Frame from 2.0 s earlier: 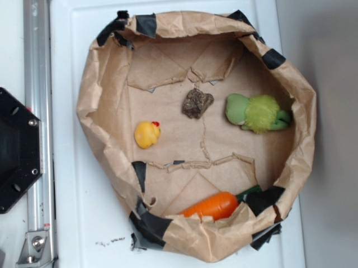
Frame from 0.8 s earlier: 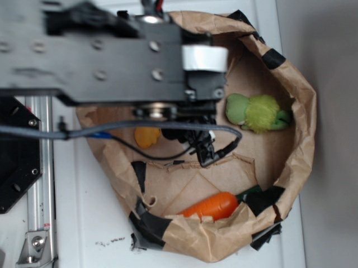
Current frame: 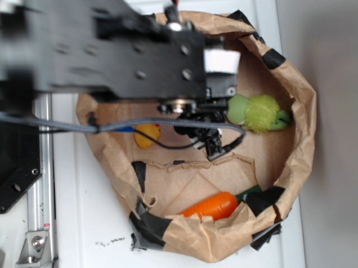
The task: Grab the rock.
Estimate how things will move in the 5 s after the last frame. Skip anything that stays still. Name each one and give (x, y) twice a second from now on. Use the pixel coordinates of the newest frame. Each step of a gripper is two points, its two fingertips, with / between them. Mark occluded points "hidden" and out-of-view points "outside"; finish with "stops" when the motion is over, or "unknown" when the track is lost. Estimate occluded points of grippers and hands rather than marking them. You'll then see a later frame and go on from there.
brown rock: hidden hidden (197, 103) (198, 105) (196, 113) hidden hidden hidden hidden hidden hidden
black robot gripper: (189, 71)/(194, 124) (195, 75)/(202, 121) (200, 78)/(211, 118) (210, 79)/(218, 119) (205, 84)/(206, 126) (186, 85)/(188, 127) (167, 85)/(170, 128) (164, 86)/(166, 130) (164, 90)/(164, 135) (172, 90)/(172, 134) (178, 90)/(176, 134)

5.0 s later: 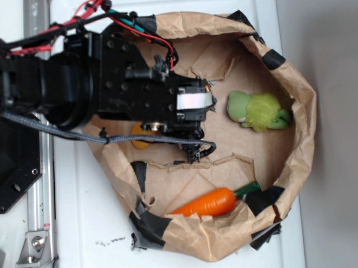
black robot gripper: (178, 90)/(176, 134) (187, 95)/(181, 140) (229, 107)/(220, 161) (228, 97)/(222, 154) (197, 73)/(199, 126) (200, 77)/(205, 128) (204, 81)/(211, 130) (188, 82)/(197, 127) (180, 85)/(189, 130) (171, 89)/(180, 132) (167, 92)/(177, 133)

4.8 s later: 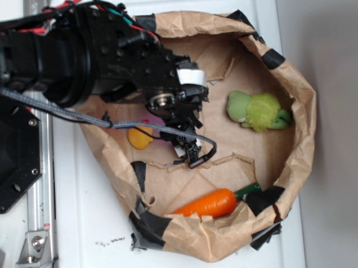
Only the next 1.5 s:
black robot gripper: (166, 92)/(176, 133) (169, 92)/(179, 132) (172, 92)/(182, 131) (175, 93)/(185, 131)

